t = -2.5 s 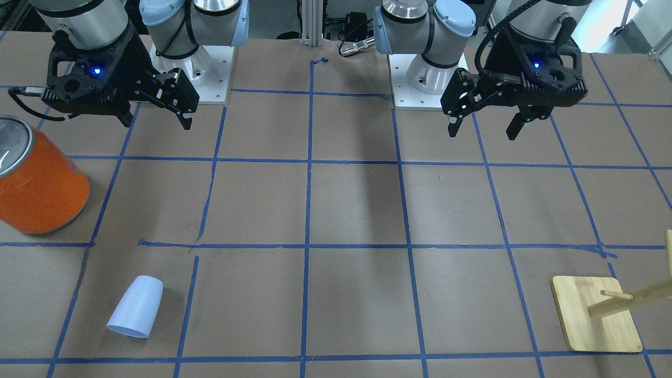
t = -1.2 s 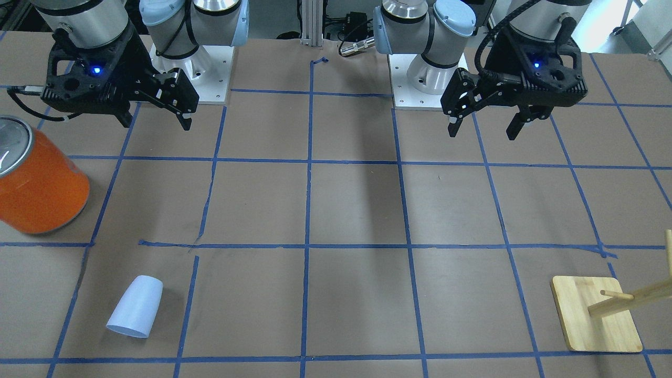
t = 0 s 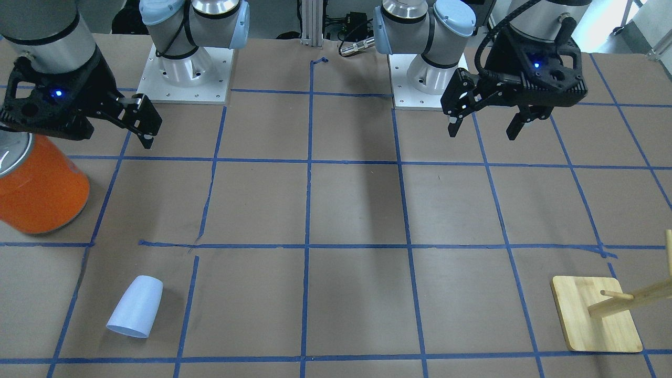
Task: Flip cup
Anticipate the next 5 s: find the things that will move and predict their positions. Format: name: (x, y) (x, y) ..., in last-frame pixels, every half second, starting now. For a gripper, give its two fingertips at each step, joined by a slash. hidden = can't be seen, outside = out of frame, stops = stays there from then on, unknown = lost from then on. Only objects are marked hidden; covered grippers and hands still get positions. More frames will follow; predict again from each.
light blue cup: (136, 307) (136, 307) (136, 307) (139, 307) (141, 309) (148, 321) (194, 322) (283, 299) (331, 276) (340, 267) (349, 259)
robot's right gripper: (146, 150)/(91, 141) (148, 211)/(96, 201) (152, 273)/(105, 264) (162, 303)/(121, 293) (168, 310)/(130, 301) (158, 320)/(123, 316) (222, 305)/(184, 319) (303, 274)/(281, 301) (333, 256)/(326, 286) (343, 248)/(342, 277) (343, 248)/(343, 276)

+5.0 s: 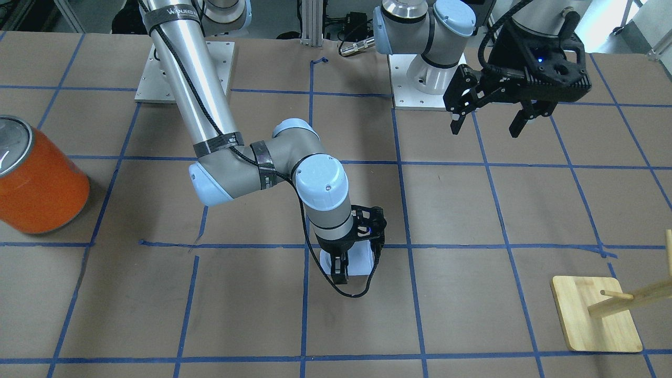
robot's left gripper: (509, 135)/(455, 132) (509, 135)/(455, 133) (509, 135)/(455, 133) (510, 135)/(456, 133) (510, 140)/(457, 138) (474, 177)/(427, 171) (425, 225)/(386, 215) (396, 255)/(363, 245) (385, 265)/(355, 256) (372, 264)/(346, 256) (369, 264)/(343, 256)
robot's right gripper: (343, 248)/(343, 276) (344, 243)/(344, 279) (345, 237)/(338, 274) (304, 223)/(273, 254) (217, 211)/(167, 229) (174, 162)/(118, 169) (162, 148)/(106, 143) (166, 148)/(110, 144) (174, 145)/(119, 143) (149, 145)/(91, 139) (146, 146)/(88, 139)

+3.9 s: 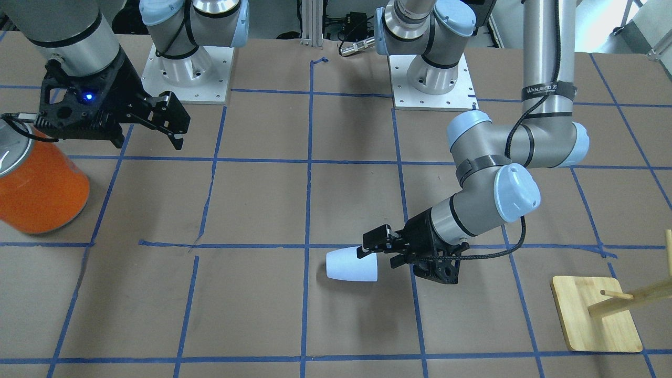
light blue cup: (352, 265) (352, 265) (352, 265) (352, 265) (346, 264) (344, 264) (346, 266) (387, 274) (450, 285) (472, 289) (477, 291)
robot's left gripper: (388, 264)/(357, 255) (375, 265)/(347, 256) (370, 264)/(344, 256) (364, 264)/(341, 257) (344, 260)/(339, 258) (341, 256)/(339, 256) (343, 257)/(342, 257) (382, 263)/(381, 263) (439, 272)/(437, 272) (464, 283)/(463, 283) (472, 285)/(470, 285)
robot's right gripper: (177, 146)/(123, 144) (153, 145)/(95, 139) stops

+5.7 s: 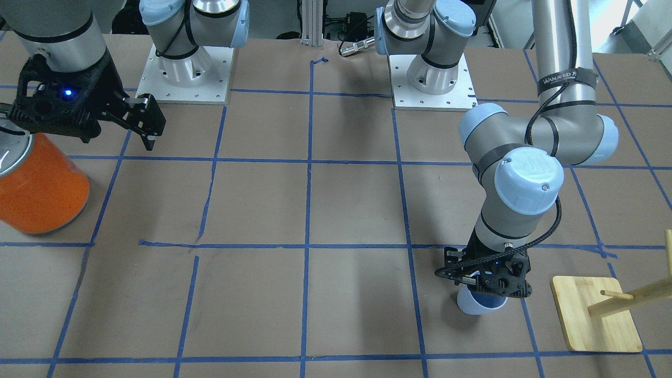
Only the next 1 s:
robot's left gripper: (487, 286)/(458, 283) (496, 240)/(446, 235) (492, 149)/(440, 149)

